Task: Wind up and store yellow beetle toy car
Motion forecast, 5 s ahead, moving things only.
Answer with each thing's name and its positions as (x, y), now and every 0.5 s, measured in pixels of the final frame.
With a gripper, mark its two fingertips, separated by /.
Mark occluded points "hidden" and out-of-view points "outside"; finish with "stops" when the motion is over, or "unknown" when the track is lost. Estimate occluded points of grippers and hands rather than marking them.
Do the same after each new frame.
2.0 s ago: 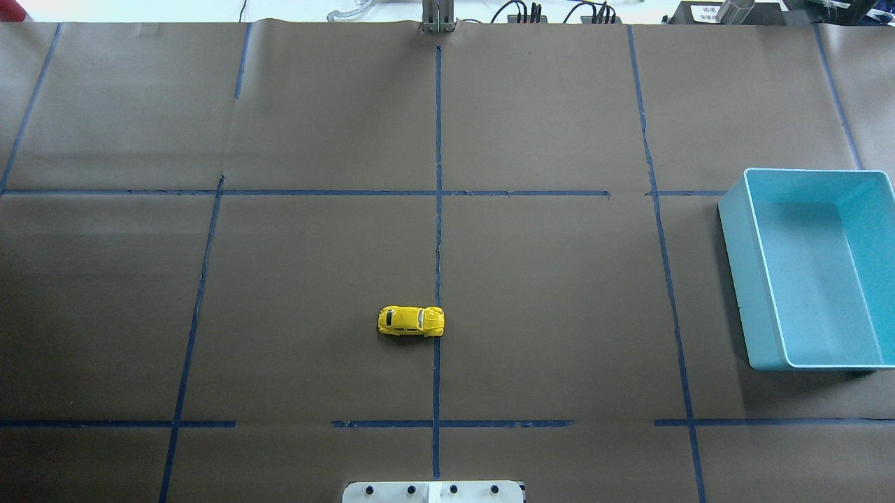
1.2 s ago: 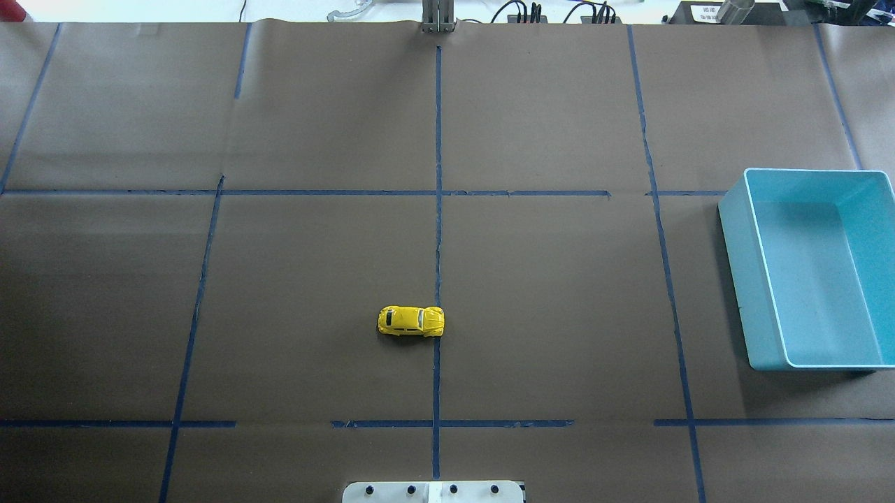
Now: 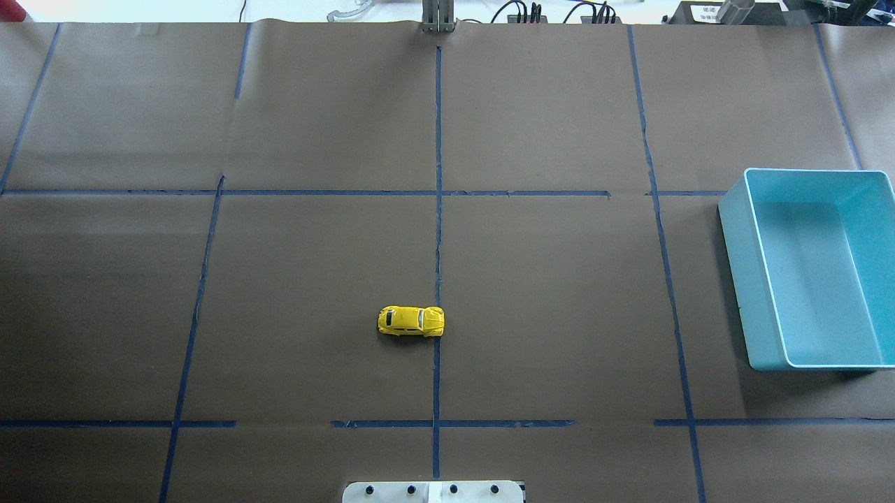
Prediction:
robot's left gripper: outside outside outside (43, 148)/(80, 198) (178, 188)/(190, 250) (318, 272)/(302, 335) (377, 283)/(363, 340) (403, 279)/(393, 334) (412, 290)/(402, 343) (418, 290)/(411, 342) (422, 291)/(416, 342)

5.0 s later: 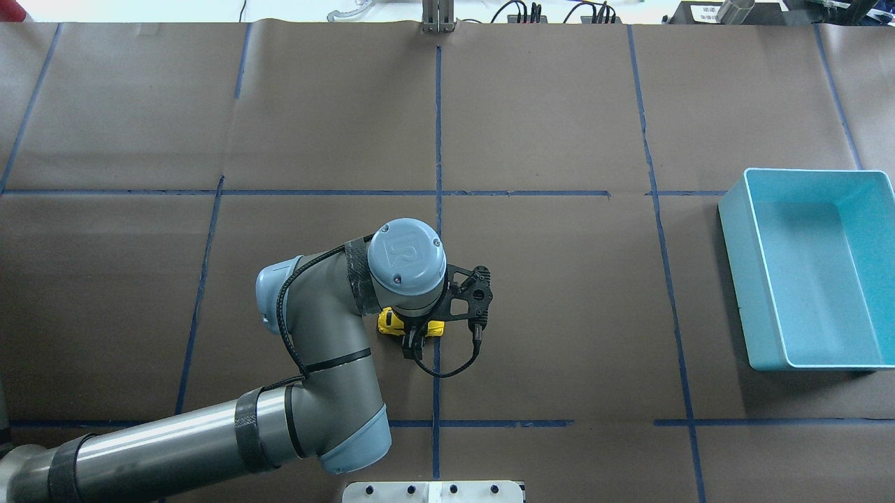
yellow beetle toy car: (411, 321) (411, 321) (411, 321) (412, 317) (413, 303) (415, 290) (417, 280) (400, 279) (351, 271) (312, 270) (385, 274)
robot's left gripper: (423, 291)/(417, 342) (424, 293)/(418, 344) (424, 297)/(418, 345) (424, 306)/(421, 333) (423, 289)/(420, 316) (428, 270)/(425, 297) (429, 268)/(426, 295) (418, 269)/(414, 295) (370, 259)/(366, 284) (315, 258)/(308, 284) (280, 235)/(269, 282)

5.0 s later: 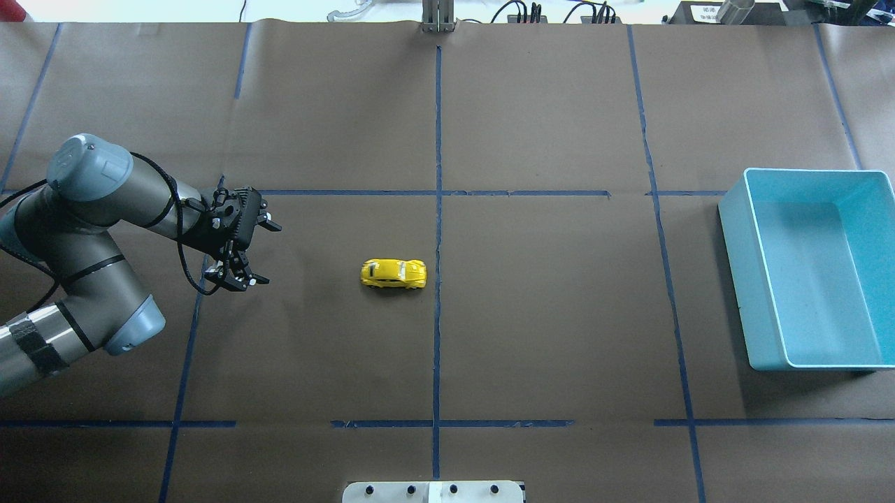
yellow beetle toy car: (393, 274) (582, 280) (691, 284) (700, 284) stops
robot's left gripper: (279, 234)/(267, 281) (255, 220)/(244, 268) (220, 195)/(210, 242) (163, 198)/(157, 244) (78, 168)/(84, 212) (7, 139)/(36, 179) outside outside outside outside outside
robot's right gripper: outside outside outside outside outside outside (879, 198)/outside (742, 215)/(773, 174) (670, 282)/(679, 230) (680, 293)/(671, 240) (695, 306)/(677, 255)

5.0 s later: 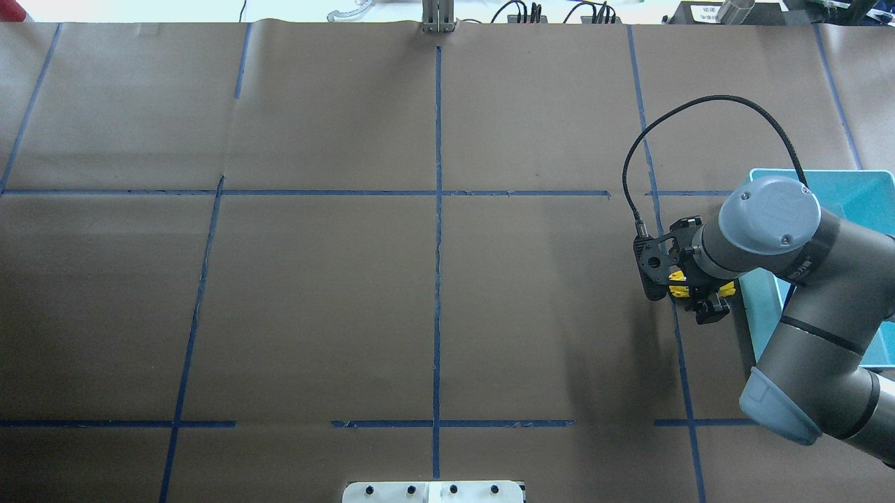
yellow beetle toy car: (701, 284) (701, 284) (701, 284) (702, 281) (703, 278) (720, 262) (794, 244) (815, 259) (834, 274) (822, 281) (812, 287)
robot's right gripper: (696, 307)/(678, 256) (706, 307)/(686, 258) (713, 304)/(694, 256) (717, 303)/(700, 258) (714, 288)/(705, 263) (745, 261)/(737, 233) (847, 261)/(835, 233) (863, 274)/(851, 248) (851, 285)/(841, 260) (836, 291)/(827, 267) (829, 295)/(819, 267)

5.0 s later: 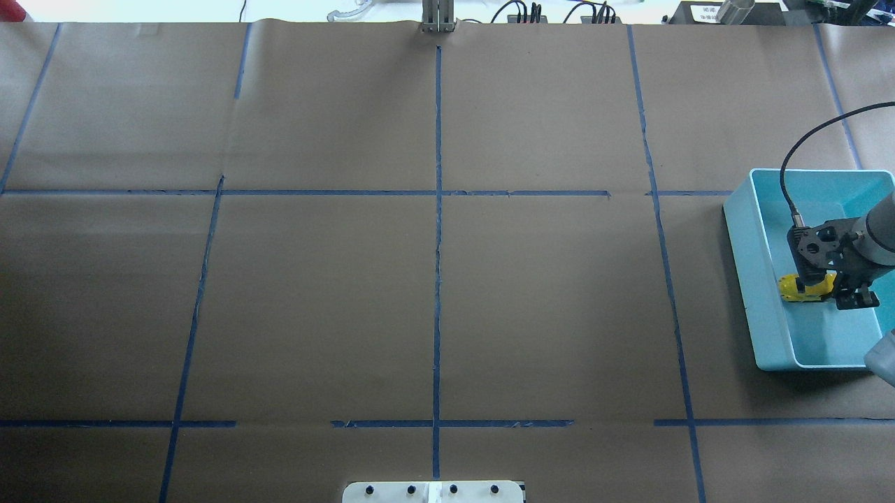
robot's right gripper: (829, 295)/(818, 266) (857, 308)/(837, 255) outside outside outside outside outside outside outside outside outside

